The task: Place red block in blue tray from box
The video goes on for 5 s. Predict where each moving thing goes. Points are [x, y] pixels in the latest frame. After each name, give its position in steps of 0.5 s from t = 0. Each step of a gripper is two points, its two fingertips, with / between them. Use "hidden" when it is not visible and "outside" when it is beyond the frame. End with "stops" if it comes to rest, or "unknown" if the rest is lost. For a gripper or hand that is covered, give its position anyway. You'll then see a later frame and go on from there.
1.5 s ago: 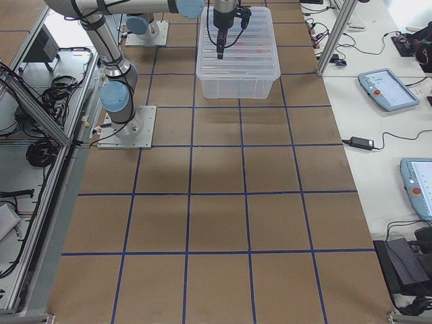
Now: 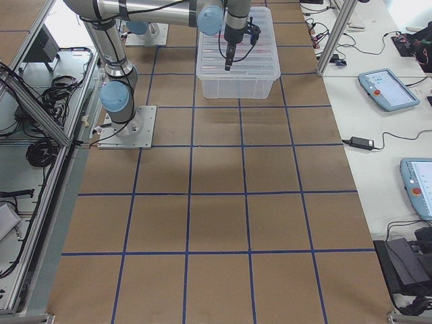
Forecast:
clear plastic box lid: [238, 41] [238, 41] [238, 41] [238, 43] [239, 45] [239, 47] [239, 50] [239, 54] [239, 57] [239, 61] [239, 65]
robot's right gripper: [229, 57]/[227, 69] [233, 65]/[232, 78] [236, 72]/[234, 84] [238, 78]/[236, 90] [239, 82]/[238, 94] [239, 82]/[238, 94] [239, 87]/[239, 99] [240, 91]/[240, 102] [239, 94]/[240, 105] [239, 99]/[241, 111] [238, 105]/[241, 118]

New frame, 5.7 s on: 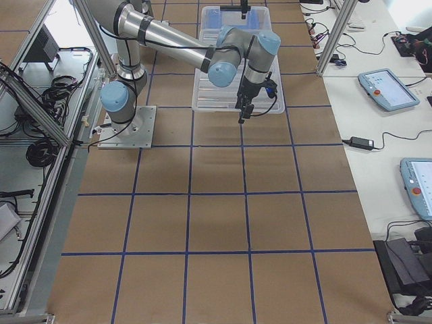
robot's left gripper: [243, 9]/[244, 18] [244, 17]/[245, 26] [243, 25]/[244, 34] [240, 33]/[241, 42] [239, 37]/[240, 46] [240, 39]/[241, 45] [243, 34]/[243, 37] [246, 12]/[246, 15] outside outside/[242, 1] [240, 11]/[239, 13]
robot's right gripper: [237, 109]/[241, 123] [239, 106]/[242, 120] [240, 96]/[241, 110] [235, 86]/[236, 100] [232, 84]/[233, 98] [232, 85]/[232, 99] [231, 86]/[232, 100] [230, 89]/[230, 103] [232, 103]/[230, 117] [236, 111]/[234, 126] [235, 114]/[234, 129]

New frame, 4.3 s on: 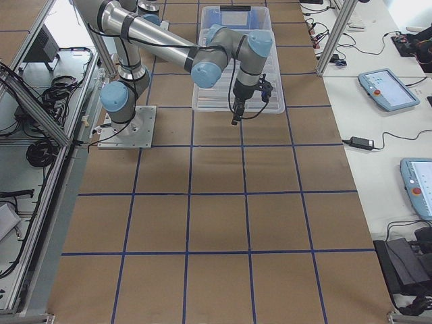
clear plastic box lid: [238, 70] [238, 69] [238, 69] [238, 69] [238, 63] [238, 56] [238, 50] [238, 47] [238, 44] stops
robot's left gripper: outside [241, 8]/[240, 10] [240, 9]/[239, 13] outside/[241, 1] outside outside outside outside outside outside outside
robot's right gripper: [235, 109]/[234, 124] [236, 113]/[234, 128] [235, 115]/[233, 130] [236, 114]/[235, 129] [237, 109]/[236, 124] [237, 100]/[236, 113] [238, 91]/[236, 103] [237, 84]/[235, 97] [237, 81]/[234, 94] [238, 77]/[236, 90] [241, 65]/[239, 78]

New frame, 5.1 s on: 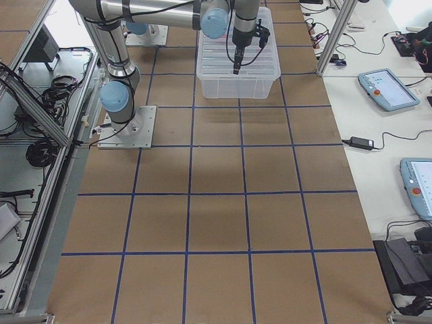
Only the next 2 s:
robot's right gripper: [238, 60]/[235, 73] [226, 45]/[224, 58] stops

